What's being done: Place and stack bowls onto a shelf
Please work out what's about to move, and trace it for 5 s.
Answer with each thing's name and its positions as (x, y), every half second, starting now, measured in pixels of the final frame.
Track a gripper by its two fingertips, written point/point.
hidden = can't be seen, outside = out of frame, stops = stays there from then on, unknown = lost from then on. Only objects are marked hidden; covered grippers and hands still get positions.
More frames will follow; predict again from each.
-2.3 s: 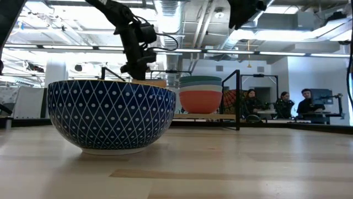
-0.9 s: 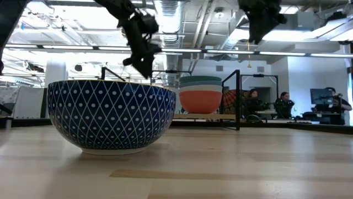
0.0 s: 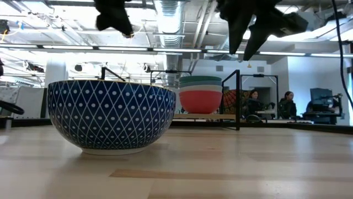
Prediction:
blue patterned bowl: (111, 116) (111, 116) (116, 116) (119, 61) (131, 27) (149, 3) (151, 9) (152, 15) (153, 29) (153, 38) (161, 26)
robot's left gripper: (131, 35)/(132, 32) (104, 33)/(104, 27) (89, 41)/(88, 34) (107, 42)/(106, 34) (115, 45)/(115, 37) (128, 32)/(128, 26) (130, 40)/(130, 35) (147, 49)/(148, 45) (149, 53)/(149, 52) (155, 42)/(155, 42) (168, 31)/(168, 31)
robot's right gripper: (232, 55)/(245, 61) (166, 55)/(186, 69) (160, 118)/(175, 125) (166, 88)/(169, 90) (165, 47)/(168, 49) (178, 18)/(181, 20) (175, 23)/(176, 25) (171, 28)/(173, 29) (170, 35)/(173, 37) (174, 39)/(186, 43) (158, 5)/(162, 7)

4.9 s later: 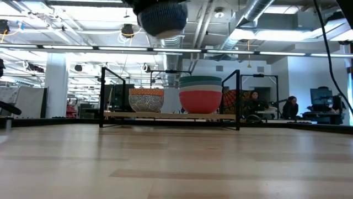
blue patterned bowl: (163, 20) (154, 53) (149, 83) (148, 89) stops
robot's left gripper: (169, 25)/(169, 24) (151, 48)/(152, 48) (149, 83)/(149, 83) (144, 88)/(147, 87) (146, 62)/(150, 59) (158, 35)/(161, 29) (155, 27)/(157, 18) (149, 25)/(151, 16) (146, 31)/(146, 22) (143, 35)/(144, 27) (143, 34)/(144, 26)
robot's right gripper: (159, 9)/(164, 12) (181, 26)/(188, 26) (202, 23)/(210, 25) (219, 21)/(226, 23) (241, 38)/(250, 43) (285, 53)/(300, 60) (336, 52)/outside outside outside outside outside

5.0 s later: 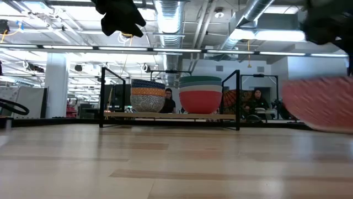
red patterned bowl: (334, 104) (239, 65) (215, 48) (202, 52) (185, 55) (173, 51) (170, 34) (164, 36) (152, 68) (150, 81) (147, 82)
robot's left gripper: (143, 34)/(144, 26) (161, 37)/(164, 25) (167, 34)/(170, 21) (173, 31)/(177, 20) (166, 49)/(171, 42) (165, 55)/(168, 52) (170, 40)/(170, 40) (166, 32)/(166, 32) (148, 73)/(148, 73) (144, 81)/(145, 81) (138, 74)/(144, 73)
robot's right gripper: outside (259, 69)/(261, 70) (236, 56)/(237, 56) (223, 57)/(224, 58) (203, 58)/(204, 59) (195, 46)/(197, 46) (195, 33)/(205, 37) (186, 2)/(197, 8) (196, 13)/(206, 17) (209, 33)/(219, 37) (205, 11)/(211, 26)

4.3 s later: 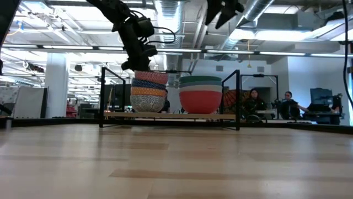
red patterned bowl: (151, 81) (148, 82) (145, 83) (143, 84) stops
robot's left gripper: (148, 81)/(148, 81) (139, 75)/(144, 73) (136, 83)/(143, 82) (131, 85)/(138, 87) (144, 83)/(151, 83) (154, 21)/(158, 16) outside (117, 23)/(117, 23) (107, 32)/(107, 32) (98, 37)/(98, 37) (99, 46)/(99, 46)
robot's right gripper: (205, 25)/(215, 29) (198, 27)/(205, 38) (218, 0)/(224, 16) outside/(234, 7) outside outside outside outside (281, 12)/(281, 12) (293, 15)/(293, 15) (287, 32)/(287, 32)

